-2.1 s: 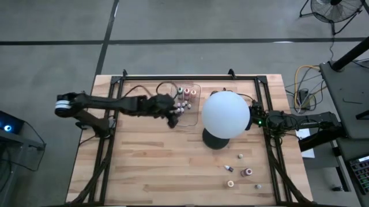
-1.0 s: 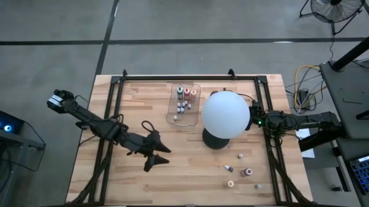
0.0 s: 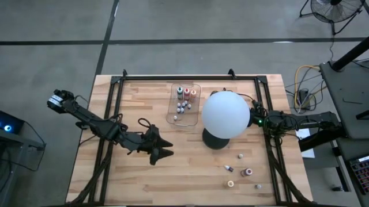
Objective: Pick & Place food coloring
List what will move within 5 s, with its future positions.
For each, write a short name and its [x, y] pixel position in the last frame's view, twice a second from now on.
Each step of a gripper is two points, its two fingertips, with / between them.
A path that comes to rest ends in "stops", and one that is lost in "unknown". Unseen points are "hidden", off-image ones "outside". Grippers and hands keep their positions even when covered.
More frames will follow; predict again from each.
robot's right gripper: [232, 112]/[233, 110] [231, 113]/[234, 110] [229, 122]/[233, 115] [231, 117]/[236, 109] [229, 115]/[235, 107] [229, 115]/[235, 107] [232, 115]/[238, 109] [242, 114]/[249, 107] [255, 115]/[261, 105] [252, 118]/[252, 106] [248, 118]/[248, 108]

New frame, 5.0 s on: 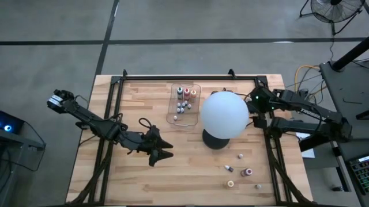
robot's right gripper: [248, 118]/[248, 108] [247, 109]/[251, 101] [240, 110]/[248, 105] [235, 107]/[243, 104] [233, 109]/[241, 108] [234, 110]/[244, 107] [236, 116]/[245, 113] [237, 118]/[244, 114] [235, 123]/[241, 118] [231, 124]/[238, 119] [229, 124]/[234, 119]

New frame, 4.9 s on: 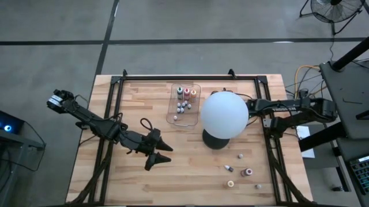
robot's right gripper: [229, 124]/[234, 119] [227, 123]/[233, 119] [224, 121]/[230, 117] [223, 122]/[228, 117] [222, 121]/[228, 117] [224, 122]/[229, 118] [225, 121]/[228, 119] [226, 121]/[228, 120] [236, 121]/[238, 120] [246, 115]/[248, 114] [253, 91]/[255, 90]

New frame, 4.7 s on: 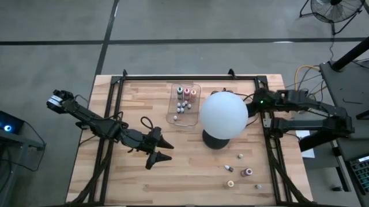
red food coloring bottle: hidden hidden hidden [226, 71] [208, 98] [194, 124] [191, 130] [192, 122] [191, 126] [181, 152] hidden
robot's left gripper: [174, 148]/[173, 158] [174, 148]/[173, 157] [175, 145]/[175, 153] [177, 132]/[179, 139] [179, 121]/[181, 128] [178, 123]/[180, 130] [177, 123]/[179, 131] [177, 123]/[179, 131] [177, 123]/[179, 131] [172, 123]/[174, 130] [166, 120]/[168, 127]
robot's right gripper: [249, 107]/[251, 106] [252, 83]/[254, 82] [238, 72]/[240, 70] [220, 74]/[221, 72] [202, 104]/[203, 101] [188, 131]/[190, 128] [188, 135]/[189, 132] [188, 126]/[189, 122] [186, 130]/[187, 126] [178, 155]/[179, 151] [176, 170]/[177, 167]

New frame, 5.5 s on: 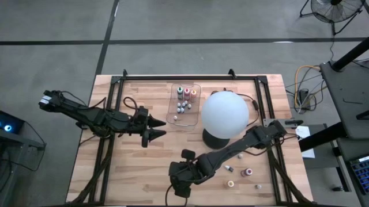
robot's right gripper: [177, 175]/[177, 172] [175, 174]/[176, 171] [177, 175]/[177, 172] [183, 183]/[183, 180] [184, 184]/[185, 181] [185, 184]/[186, 181] [186, 187]/[187, 184] [186, 189]/[187, 185] stops

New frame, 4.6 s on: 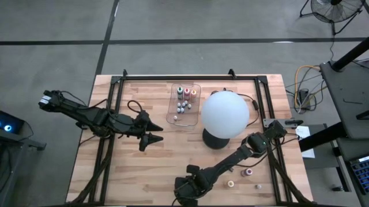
robot's left gripper: [163, 130]/[164, 138] [163, 130]/[164, 138] [163, 130]/[164, 138] [164, 136]/[165, 145] [171, 152]/[170, 163] [181, 160]/[181, 171] [187, 165]/[189, 175] [186, 167]/[188, 177] [186, 167]/[188, 177] [186, 168]/[188, 178] [186, 173]/[187, 183]
robot's right gripper: [186, 191]/[187, 187] [186, 191]/[187, 187] [184, 191]/[185, 186] [186, 189]/[187, 184] [199, 177]/[200, 173] [212, 170]/[213, 166] [224, 157]/[226, 153] [241, 137]/[242, 133] [250, 134]/[251, 131] [252, 138]/[253, 136] [252, 139]/[252, 136]

